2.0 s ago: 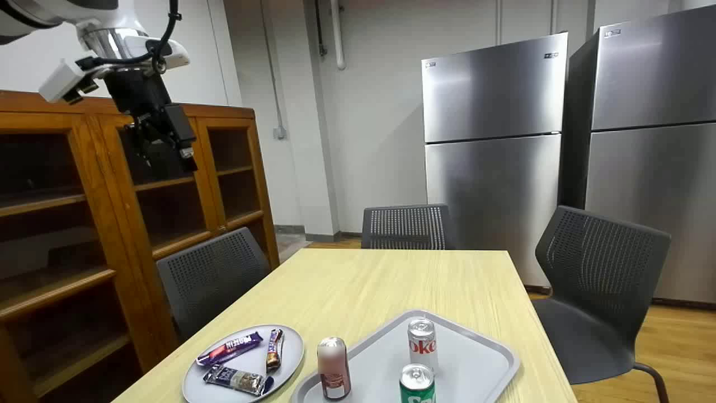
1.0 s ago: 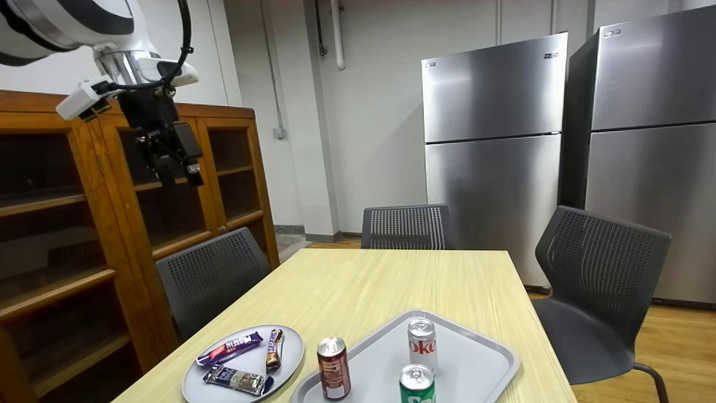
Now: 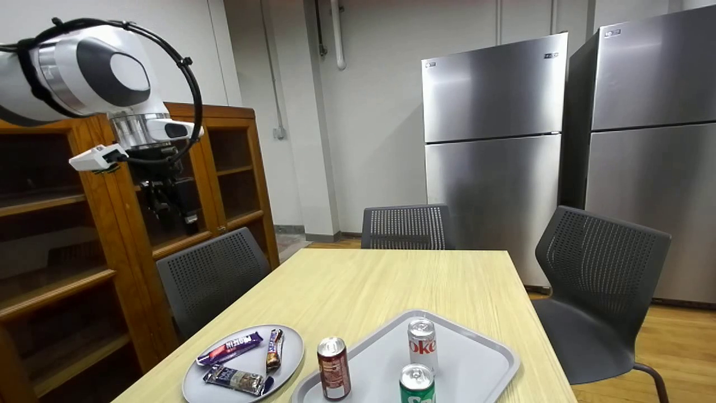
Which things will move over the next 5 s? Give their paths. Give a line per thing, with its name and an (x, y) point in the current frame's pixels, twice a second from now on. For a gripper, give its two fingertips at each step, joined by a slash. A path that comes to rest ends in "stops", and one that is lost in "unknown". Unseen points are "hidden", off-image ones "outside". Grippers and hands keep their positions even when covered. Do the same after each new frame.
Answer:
gripper: (196, 232)/(172, 230) (189, 253)/(168, 247) (186, 277)/(168, 268) (193, 300)/(175, 290) (203, 315)/(187, 304) (206, 327)/(191, 316) (209, 340)/(197, 328) (213, 336)/(201, 323) (213, 336)/(201, 323) (223, 337)/(211, 324) (233, 342)/(220, 329)

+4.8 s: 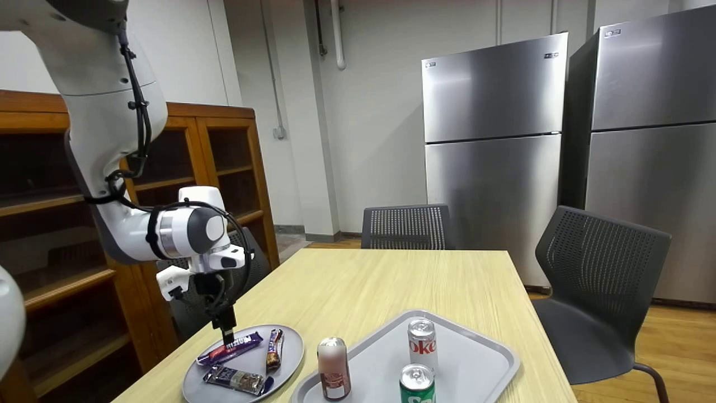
purple protein bar: (229, 348) (229, 348) (229, 348) (230, 348) (230, 348) (232, 344) (235, 330) (238, 317) (241, 306) (244, 308) (247, 311)
gripper: (231, 341)/(218, 327) (237, 344)/(224, 331) (241, 346)/(228, 333) (243, 349)/(230, 335) (244, 353)/(234, 342) (244, 350)/(241, 347) (246, 340)/(243, 338) (249, 322)/(247, 320) (251, 308)/(248, 307) (254, 310)/(251, 308) (257, 311)/(252, 308)

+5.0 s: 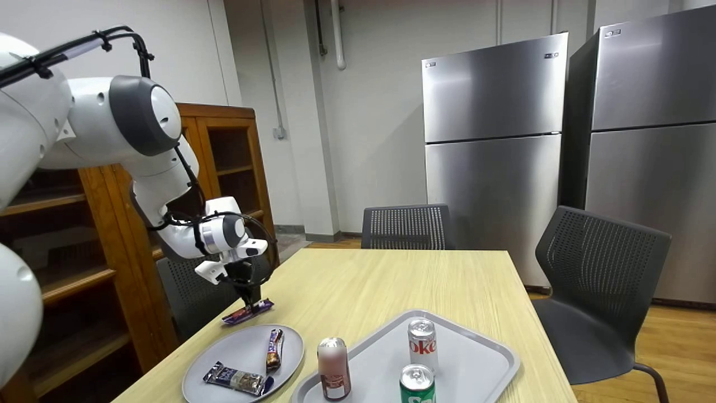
gripper: (257, 311)/(252, 308) (261, 305)/(247, 299) (266, 304)/(249, 298) (270, 313)/(249, 308) (274, 325)/(249, 325) (281, 336)/(253, 337) (289, 342)/(259, 344) (291, 343)/(260, 346) (285, 347)/(268, 349) (279, 348)/(274, 348) (279, 334)/(275, 335)

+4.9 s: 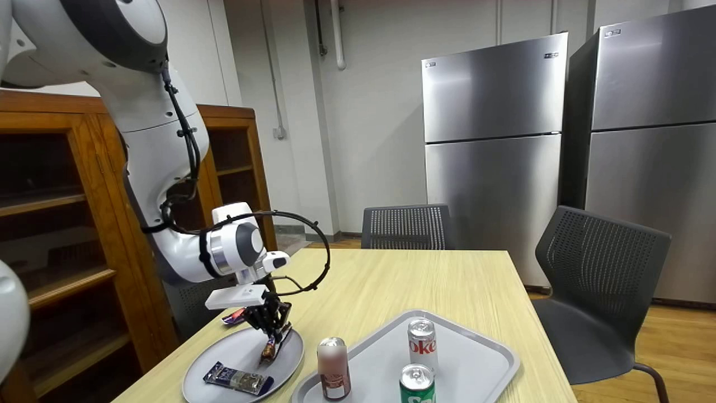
brown Snickers bar: (275, 343) (276, 323) (277, 304) (283, 295) (284, 297) (284, 300) (285, 302) stops
gripper: (279, 339)/(275, 340) (278, 320)/(274, 320) (280, 301)/(276, 302) (286, 293)/(283, 293) (288, 296)/(284, 297) (288, 299)/(284, 300) (289, 301)/(286, 302) (293, 295)/(278, 296) (294, 281)/(270, 285) (282, 275)/(256, 281) (269, 283)/(241, 289)

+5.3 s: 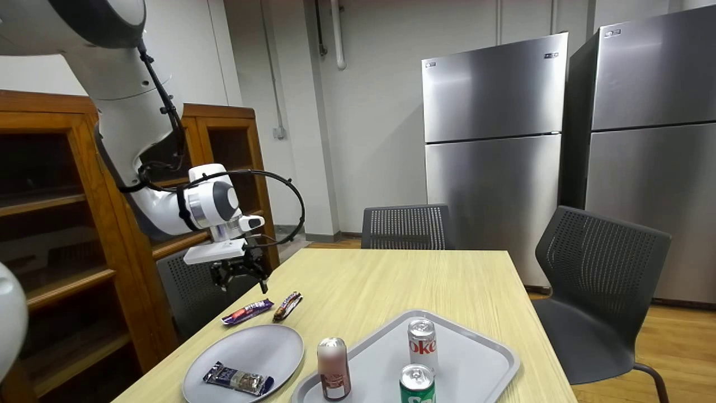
dark blue nut bar: (238, 380) (238, 380) (238, 380) (238, 380) (238, 380) (239, 379) (241, 379) (240, 377) (250, 364) (259, 343) (267, 326)
gripper: (265, 291)/(234, 297) (257, 314)/(222, 321) (252, 333)/(214, 342) (251, 342)/(211, 356) (251, 355)/(211, 373) (251, 363)/(210, 382) (252, 367)/(212, 386) (247, 372)/(228, 381) (255, 359)/(244, 365) (261, 333)/(251, 338) (265, 317)/(255, 321)

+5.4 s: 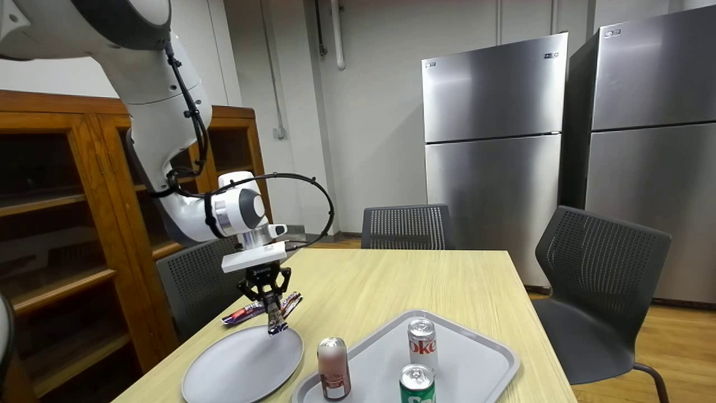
dark blue nut bar: (274, 313) (284, 311) (285, 310) (289, 304) (294, 301) (303, 310) stops
gripper: (279, 308)/(270, 311) (292, 307)/(283, 308) (296, 305)/(288, 304) (303, 298)/(295, 297) (308, 299)/(301, 297) (314, 303)/(303, 299) (318, 302)/(295, 294) (319, 298)/(297, 291) (324, 296)/(301, 289) (331, 307)/(307, 298) (335, 323)/(309, 312)

